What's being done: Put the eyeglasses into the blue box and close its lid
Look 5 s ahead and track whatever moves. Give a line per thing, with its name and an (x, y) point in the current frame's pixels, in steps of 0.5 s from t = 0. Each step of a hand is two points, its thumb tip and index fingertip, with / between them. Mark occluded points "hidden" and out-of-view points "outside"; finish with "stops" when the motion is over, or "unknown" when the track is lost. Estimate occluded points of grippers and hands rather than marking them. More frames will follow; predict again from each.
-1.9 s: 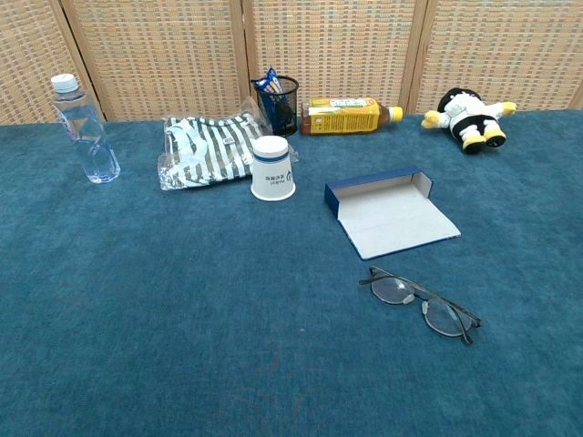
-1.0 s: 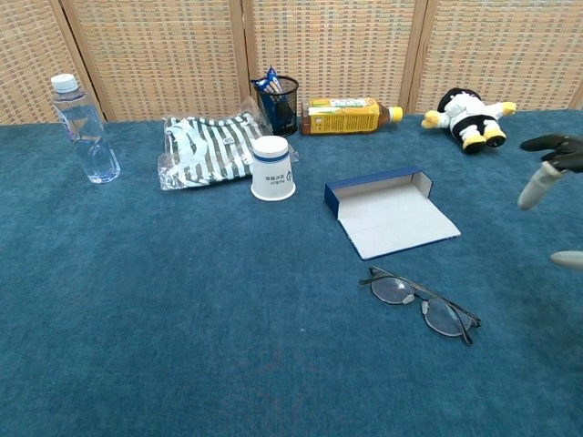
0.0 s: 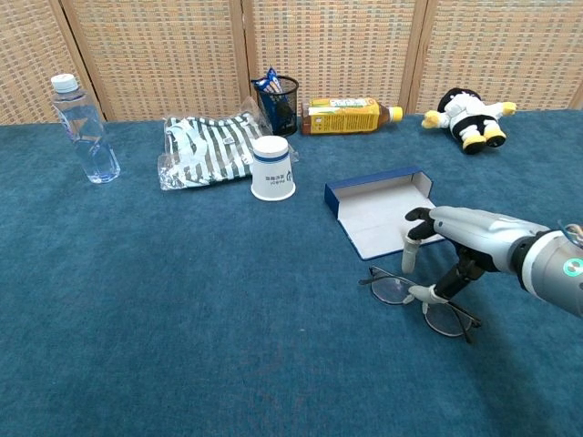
black-framed eyeglasses: (421, 303) (421, 303) (425, 300) (423, 287) (414, 256) (408, 209) (410, 185) (401, 193) (400, 199) stops
right robot hand: (410, 290)/(407, 271) (424, 301)/(423, 290) (429, 296)/(434, 291) (424, 278)/(428, 275) (413, 246)/(416, 243) (408, 198)/(410, 196) (411, 176)/(413, 174) (401, 184)/(401, 178) (395, 203)/(384, 176) (378, 176)/(349, 128) (377, 127)/(349, 136)

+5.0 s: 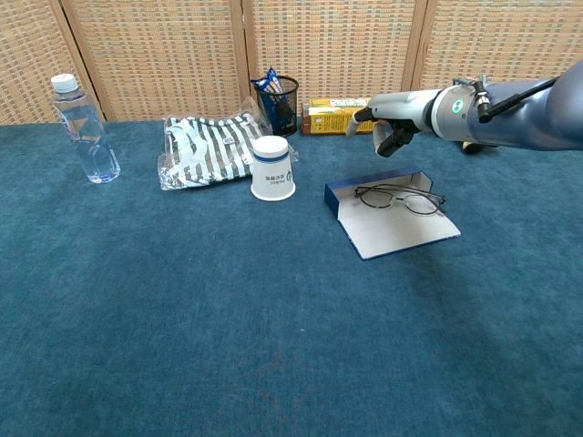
black-framed eyeglasses: (400, 199) (404, 201) (455, 226) (522, 251) (523, 252) (523, 252) (523, 252) (522, 252) (511, 248) (502, 242) (502, 242)
blue box with hinged lid: (391, 213) (396, 216) (449, 241) (507, 260) stops
right robot hand: (377, 127)/(349, 136) (371, 161)/(351, 184) (437, 167)/(414, 199) (531, 183)/(500, 210) (537, 203)/(478, 126) (561, 244)/(495, 163) (574, 267)/(506, 180) (578, 282)/(510, 197) (561, 264)/(501, 182) (541, 243)/(488, 164) (523, 243)/(476, 158)

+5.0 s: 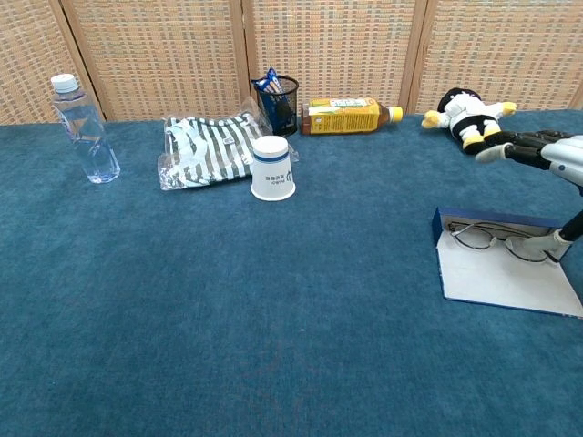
black-framed eyeglasses: (502, 242) (502, 242) (502, 242) (502, 242) (502, 242) (502, 242) (502, 241) (500, 231) (499, 227) (499, 229) (498, 232)
blue box with hinged lid: (507, 261) (507, 261) (507, 261) (507, 261) (507, 261) (507, 261) (507, 261) (504, 247) (501, 230) stops
right robot hand: (523, 243)/(476, 158) (499, 255)/(482, 221) (490, 288)/(478, 264) (486, 305)/(473, 281) (491, 308)/(477, 285) (491, 309)/(477, 287) (490, 308)/(477, 286) (493, 289)/(481, 271) (495, 256)/(484, 245) (495, 245)/(488, 237) (495, 243)/(491, 237)

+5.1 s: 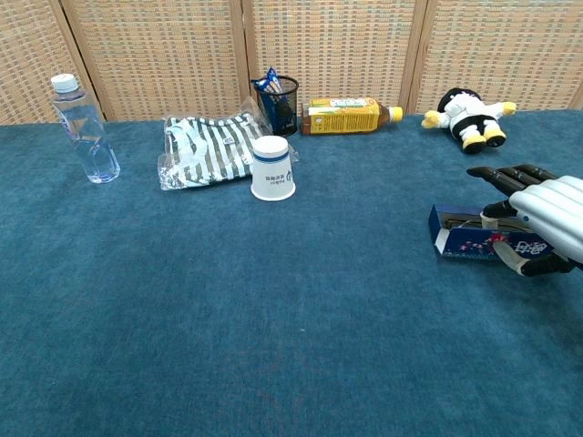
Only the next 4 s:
black-framed eyeglasses: (497, 233) (512, 276) (523, 305) (519, 305) (514, 303) hidden hidden hidden hidden
blue box with hinged lid: (498, 234) (513, 277) (523, 302) (519, 301) (513, 300) (514, 300) (514, 300) (517, 303) (513, 306)
right robot hand: (496, 243)/(491, 237) (535, 279)/(525, 272) (551, 294)/(537, 287) (525, 285)/(509, 276) (512, 281)/(473, 243) (519, 284)/(450, 213) (553, 304)/(474, 255) (551, 324)/(487, 279) (541, 331)/(480, 284)

